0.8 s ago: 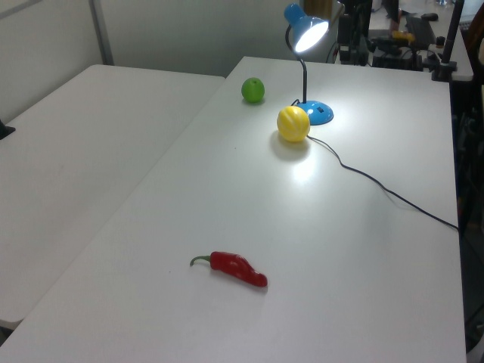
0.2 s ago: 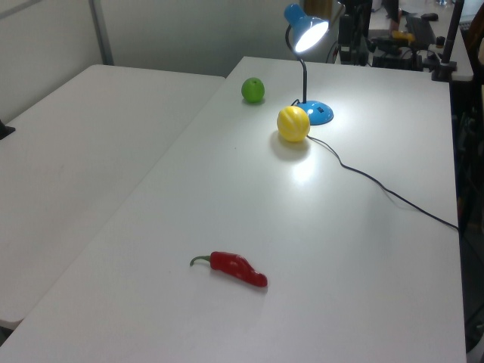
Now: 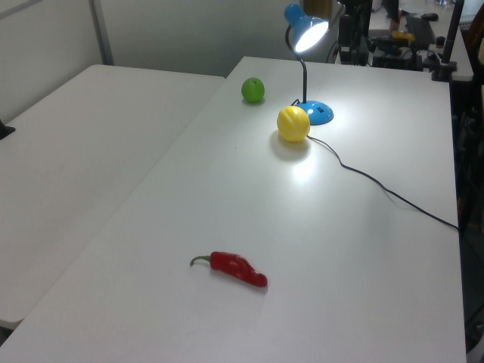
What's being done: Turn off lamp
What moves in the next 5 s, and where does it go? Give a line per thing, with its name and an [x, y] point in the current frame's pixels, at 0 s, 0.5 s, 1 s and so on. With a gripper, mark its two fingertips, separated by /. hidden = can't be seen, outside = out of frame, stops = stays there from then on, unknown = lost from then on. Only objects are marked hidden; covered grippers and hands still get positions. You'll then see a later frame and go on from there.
gripper: [355, 46]/[346, 61] [354, 51]/[347, 63] [351, 61]/[351, 61] [348, 65]/[348, 66] [350, 82]/[350, 82] [349, 93]/[349, 93] [342, 107]/[342, 107] [337, 110]/[337, 110] [328, 108]/[328, 108] [324, 108]/[324, 108] [324, 110]/[324, 110]

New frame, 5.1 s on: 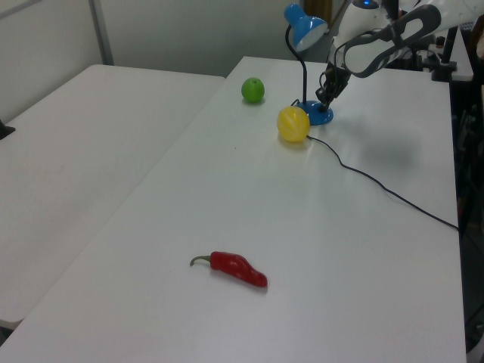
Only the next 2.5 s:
gripper: [324, 110]/[324, 110] [324, 111]/[324, 111] [327, 114]/[327, 114] [325, 113]/[325, 113] [323, 99]/[323, 99] [341, 74]/[341, 74]

